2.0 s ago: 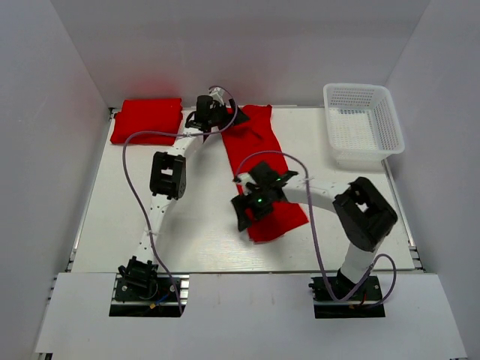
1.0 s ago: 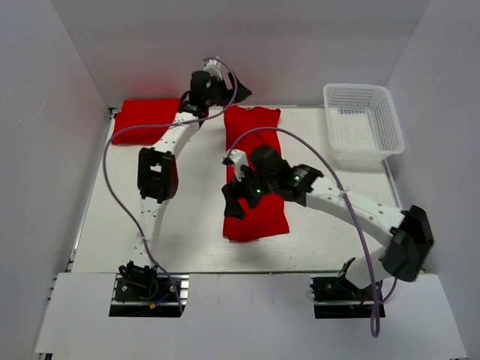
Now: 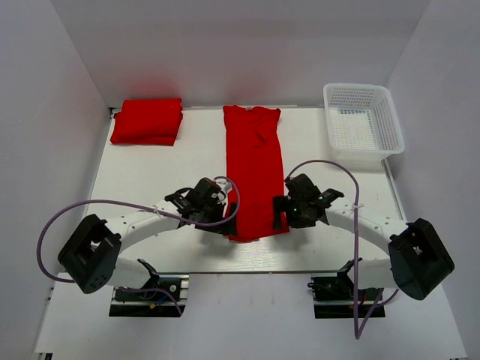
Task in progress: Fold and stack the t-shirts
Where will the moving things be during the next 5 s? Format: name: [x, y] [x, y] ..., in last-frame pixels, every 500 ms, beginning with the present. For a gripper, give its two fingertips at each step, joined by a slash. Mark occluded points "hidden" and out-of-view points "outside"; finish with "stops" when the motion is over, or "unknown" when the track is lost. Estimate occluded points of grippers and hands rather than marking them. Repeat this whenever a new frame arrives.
red t-shirt: [255, 175] [255, 175] [253, 177] [252, 163] [253, 153] stops
robot's left gripper: [216, 230]/[236, 234] [225, 232]/[235, 234] [231, 238]/[231, 238] [243, 203]/[243, 203] [236, 163]/[236, 163] [235, 153]/[235, 153] [231, 148]/[232, 148] [214, 137]/[233, 134] [212, 178]/[232, 179] [217, 181]/[235, 184] [229, 187]/[230, 187]
robot's right gripper: [274, 228]/[295, 226] [277, 231]/[286, 230] [281, 232]/[281, 232] [277, 202]/[277, 202] [279, 167]/[279, 167] [276, 157]/[276, 157] [275, 154]/[276, 154] [263, 149]/[282, 150] [268, 179]/[287, 180] [267, 180]/[286, 182] [273, 186]/[278, 186]

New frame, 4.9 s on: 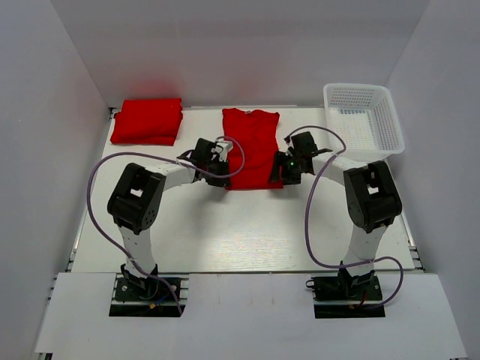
red t-shirt: [253, 149] [252, 163] [254, 171] [253, 164] [250, 154] [250, 146] [251, 146] [251, 146] [254, 145] stops
robot's left gripper: [228, 186]/[230, 186] [227, 197]/[227, 197] [231, 189]/[231, 189] [229, 155]/[229, 155] [225, 139]/[225, 139] [227, 129]/[230, 128] [220, 111]/[237, 110] [229, 121]/[243, 122] [233, 130]/[246, 130] [231, 124]/[245, 123] [219, 106]/[237, 107]
robot's right gripper: [268, 182]/[281, 183] [280, 194]/[280, 194] [287, 192]/[287, 192] [280, 155]/[280, 155] [275, 140]/[275, 140] [272, 130]/[273, 130] [271, 110]/[288, 116] [252, 122]/[267, 126] [257, 130]/[269, 139] [261, 120]/[273, 128] [280, 106]/[298, 113]

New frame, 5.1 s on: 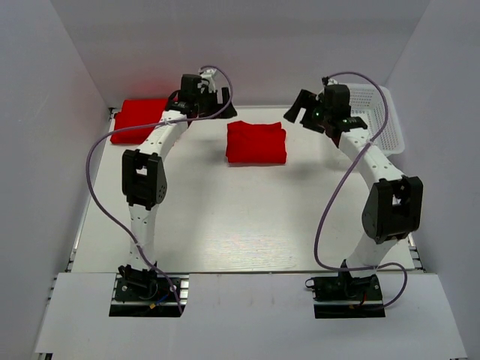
red t-shirt: [257, 143] [257, 143] [251, 140] [235, 130] [187, 113] [176, 103] [165, 93] [153, 94] [149, 110] stops
robot's left gripper: [218, 114]/[236, 114] [226, 145]/[241, 145] [236, 145]/[239, 146] [218, 120]/[221, 122] [179, 100]/[182, 101] [170, 90]/[173, 92] [154, 81]/[157, 82] [138, 86]/[141, 87] [112, 95]/[134, 99] [120, 101]/[142, 102] [187, 139]/[208, 141]
robot's right gripper: [285, 115]/[304, 122] [301, 134]/[323, 141] [306, 147]/[328, 154] [313, 153]/[335, 160] [315, 154]/[337, 161] [315, 152]/[338, 159] [312, 150]/[334, 157] [309, 144]/[332, 151] [308, 138]/[330, 146] [307, 139]/[329, 146] [304, 164]/[325, 170]

